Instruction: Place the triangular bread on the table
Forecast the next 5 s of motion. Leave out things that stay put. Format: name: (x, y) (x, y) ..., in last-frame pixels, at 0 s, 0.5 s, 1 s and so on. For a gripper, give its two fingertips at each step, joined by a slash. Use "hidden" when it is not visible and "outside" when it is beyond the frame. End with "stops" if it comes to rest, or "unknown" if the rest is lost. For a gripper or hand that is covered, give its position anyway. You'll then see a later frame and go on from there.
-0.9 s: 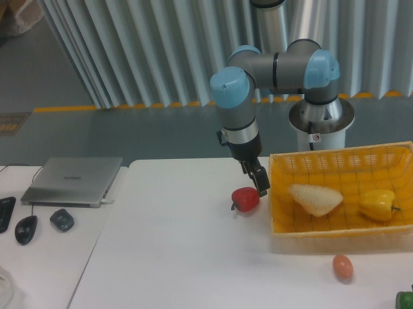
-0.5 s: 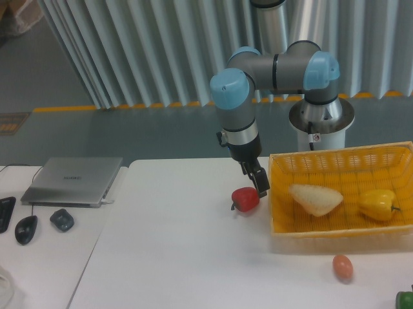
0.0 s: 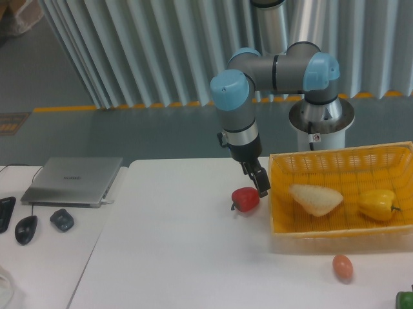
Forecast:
triangular bread: (316, 199) (316, 199) (316, 199) (316, 199) (316, 199) (316, 199) (317, 198) (317, 195) (314, 187) (312, 187) (308, 194)
gripper: (264, 197)/(249, 175) (263, 204)/(249, 185) (283, 200)/(266, 182) (307, 194)/(295, 170) (300, 201)/(297, 173) (300, 206)/(299, 177) (302, 201)/(301, 182) (302, 201)/(300, 182) (300, 191)/(300, 191) (301, 185)/(301, 185) (302, 179)/(302, 179)

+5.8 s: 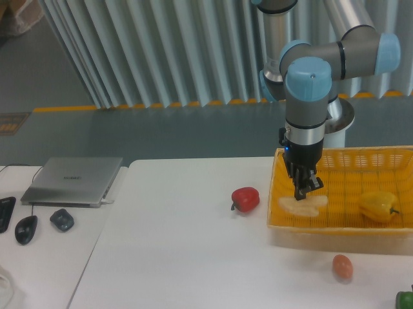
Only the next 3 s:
triangular bread: (303, 205) (291, 221) (282, 231) (279, 236) (271, 264) (263, 286) (259, 288)
gripper: (300, 196)/(300, 196) (292, 219)/(292, 219) (277, 224)/(277, 224) (279, 230)/(279, 230) (293, 236)/(266, 218) (293, 234)/(266, 216) (292, 227)/(270, 208)

